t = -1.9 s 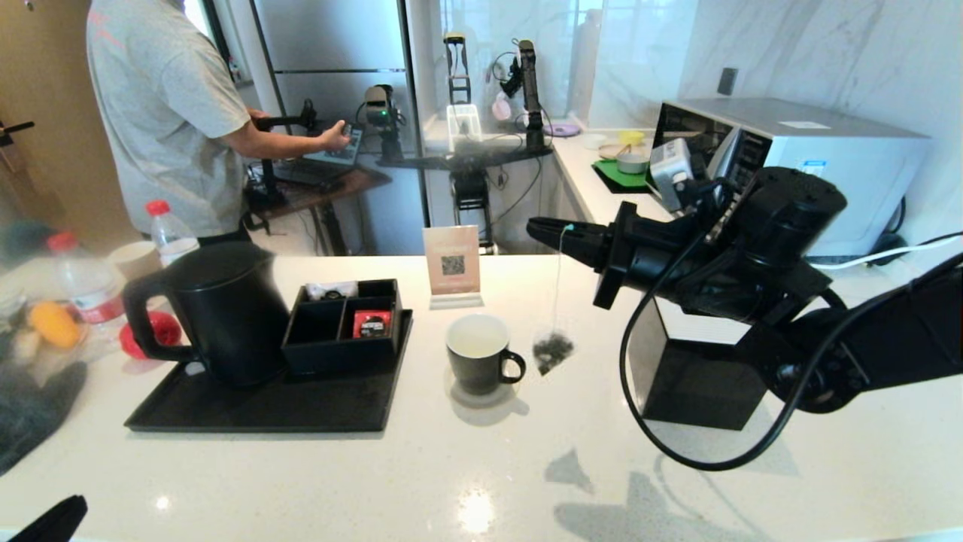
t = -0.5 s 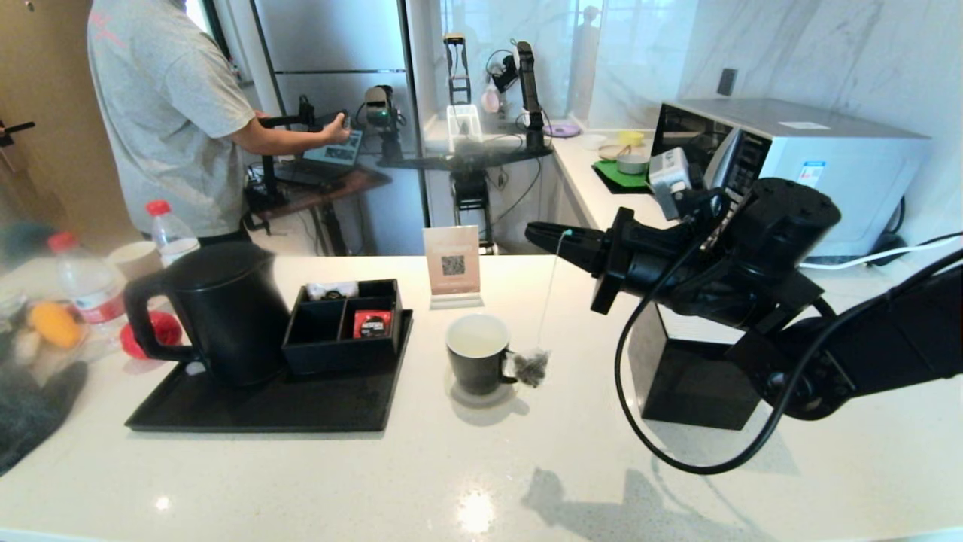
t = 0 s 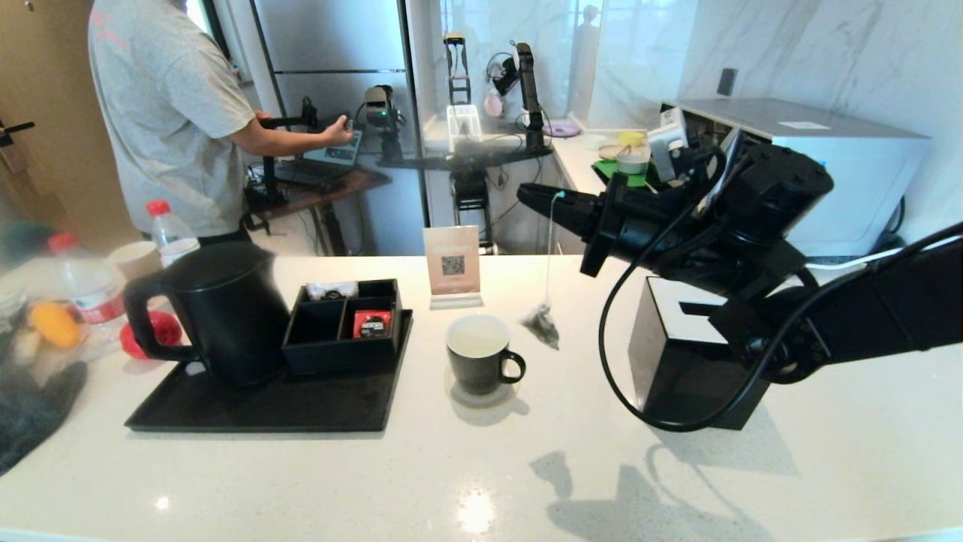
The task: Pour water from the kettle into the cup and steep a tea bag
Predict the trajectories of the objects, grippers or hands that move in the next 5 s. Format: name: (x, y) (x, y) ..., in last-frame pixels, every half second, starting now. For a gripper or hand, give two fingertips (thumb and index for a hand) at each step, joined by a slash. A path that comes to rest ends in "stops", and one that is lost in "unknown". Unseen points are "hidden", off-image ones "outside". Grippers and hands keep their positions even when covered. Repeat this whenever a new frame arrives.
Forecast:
tea bag: (542, 325) (536, 320) (503, 329) (491, 331) (487, 336) (481, 351) (476, 355) (471, 350) (474, 354) (476, 358) (478, 348)
human hand on the left: (343, 117)/(352, 132) (342, 116)/(351, 131) (337, 125)/(344, 136) (335, 123)/(344, 134) (336, 114)/(347, 127) (343, 118)/(350, 130) (347, 119)/(353, 129) (347, 117)/(353, 126) (346, 113)/(350, 123) (345, 109)/(346, 119) (340, 106)/(340, 117)
robot's right gripper: (510, 186)/(511, 184) (484, 202)/(485, 200) (458, 209)/(459, 207) (450, 222)/(451, 220) (448, 232)/(449, 230) (447, 258)/(448, 257) (437, 279)/(438, 278) (445, 242)/(446, 241) (447, 209)/(448, 208) (448, 254)/(449, 252) (449, 266)/(450, 265)

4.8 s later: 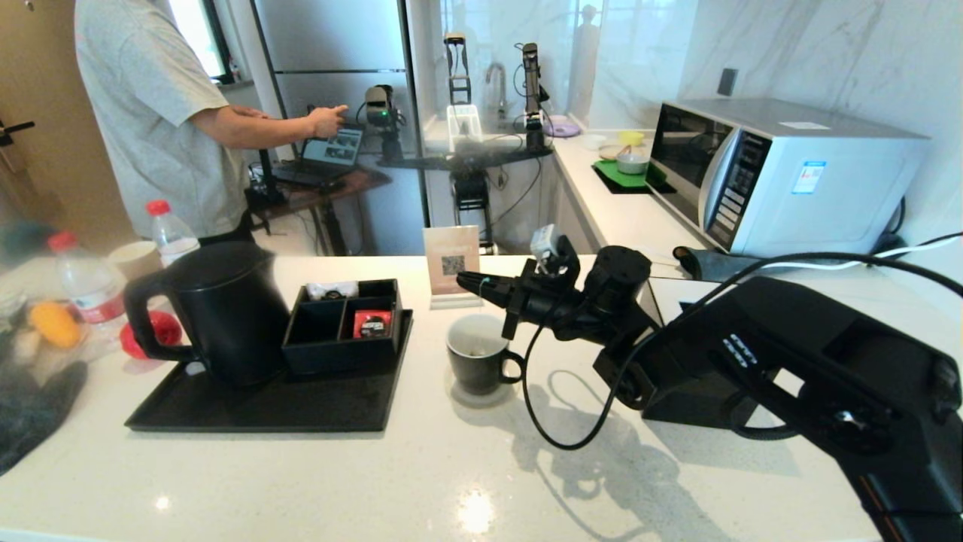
tea bag: (477, 360) (479, 331) (480, 336) (479, 350) (479, 359) (481, 343) (489, 314) (502, 308) (517, 310) (540, 287) (608, 242)
robot's right gripper: (449, 273)/(450, 272) (451, 228)/(452, 227) (451, 182)/(452, 180) (452, 232)/(453, 231) (449, 276)/(450, 275) (447, 238)/(448, 237) (456, 185)/(457, 184) (467, 200)/(468, 198) (486, 207)/(487, 205) (518, 160)/(518, 158) (598, 111)/(599, 111)

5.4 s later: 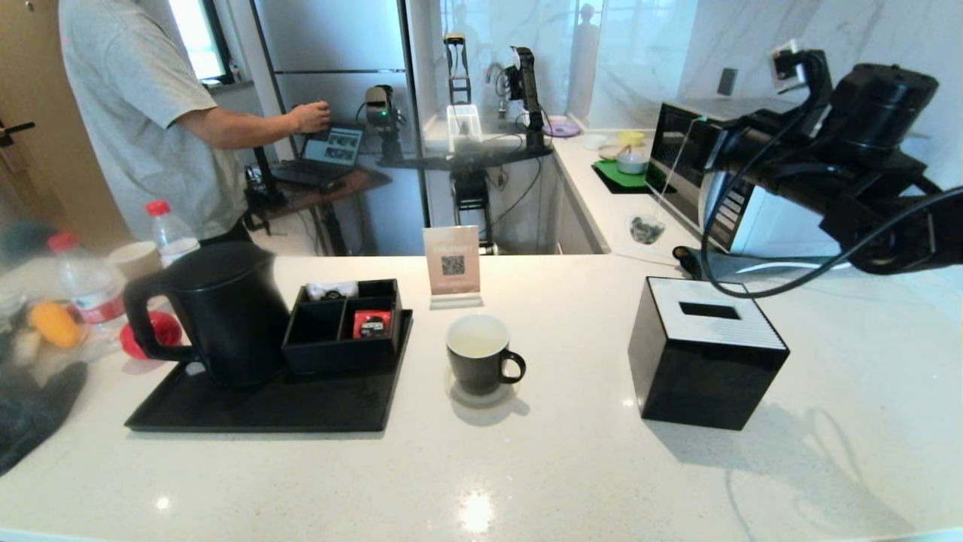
tea bag: (647, 229) (728, 267) (750, 287) (738, 294) (715, 294) (691, 295) (691, 294) (712, 300) (718, 309) stops
human hand on the left: (323, 102)/(330, 110) (307, 109)/(313, 116) (288, 116)/(296, 123) (274, 121)/(285, 130) (263, 126)/(279, 135) (253, 130)/(273, 141) (258, 132)/(276, 146) (266, 134)/(281, 151) outside outside outside
robot's right gripper: (668, 112)/(669, 112) (738, 144)/(740, 144) (755, 152)/(757, 152) (753, 184)/(755, 184) (736, 163)/(738, 162) (709, 183)/(711, 182) (721, 180)/(722, 180) (747, 181)/(749, 181) (730, 195)/(732, 194) (696, 239)/(698, 239) (698, 209)/(699, 209)

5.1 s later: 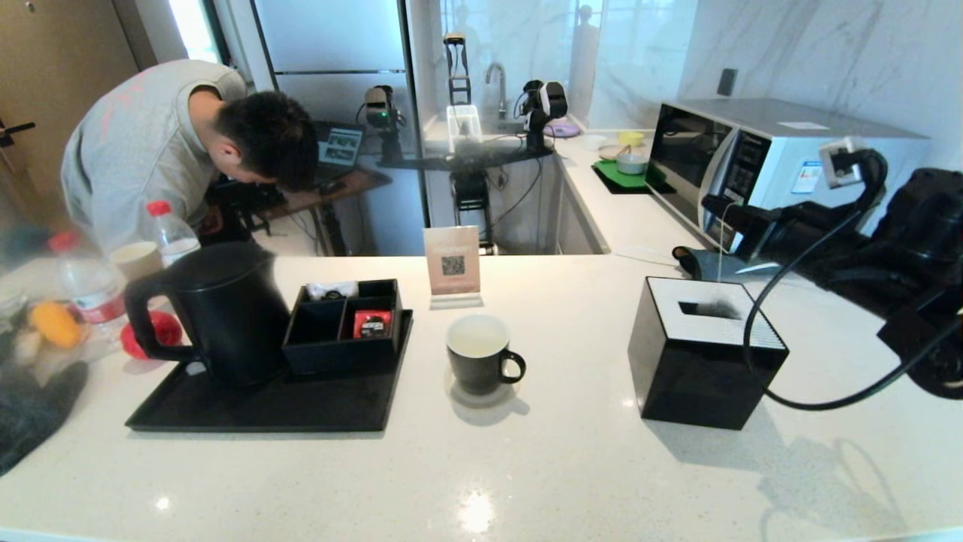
human hand on the right: outside outside outside outside (260, 152)/(275, 143) (260, 152)/(275, 143) (260, 152)/(274, 143) (260, 152)/(274, 143) (260, 152)/(274, 143) (211, 134)/(227, 122) outside
robot's right gripper: (700, 197)/(702, 197) (700, 195)/(701, 195) (713, 238)/(715, 237) (739, 226)/(740, 226) (745, 232)/(768, 229) (742, 264)/(781, 257) (751, 274)/(797, 269) (763, 256)/(814, 251) (807, 228)/(838, 225) (865, 192)/(866, 191) (933, 203)/(935, 203)

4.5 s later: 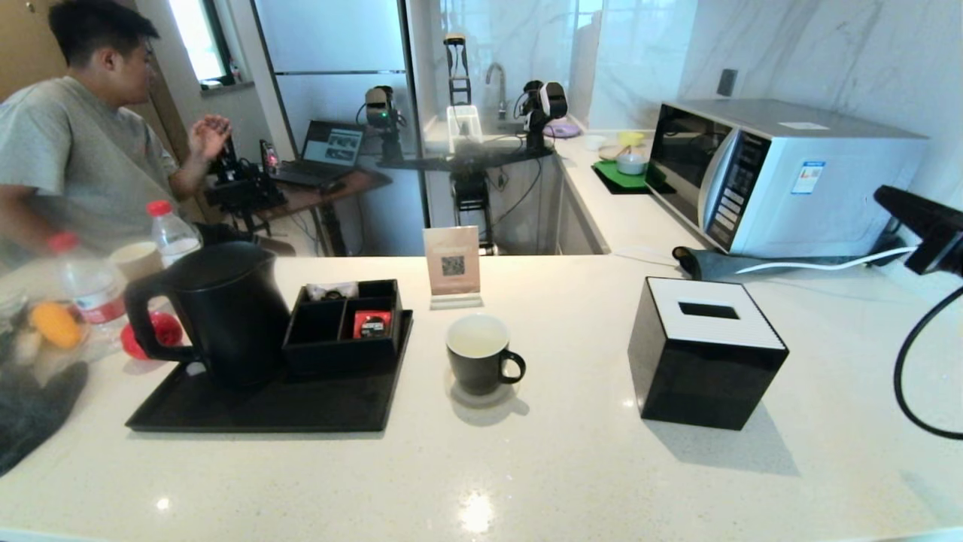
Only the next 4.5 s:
human hand on the left: outside outside (66, 184)/(71, 197) (47, 232)/(50, 246) (77, 227)/(87, 238) (130, 199)/(142, 207) (152, 192)/(163, 200) stops
human hand on the right: (208, 132)/(224, 120) outside outside outside outside (140, 96)/(141, 80) (142, 87)/(143, 70) (147, 70)/(146, 51) stops
robot's right gripper: (869, 190)/(870, 190) (937, 207)/(939, 207) outside outside outside outside outside stops

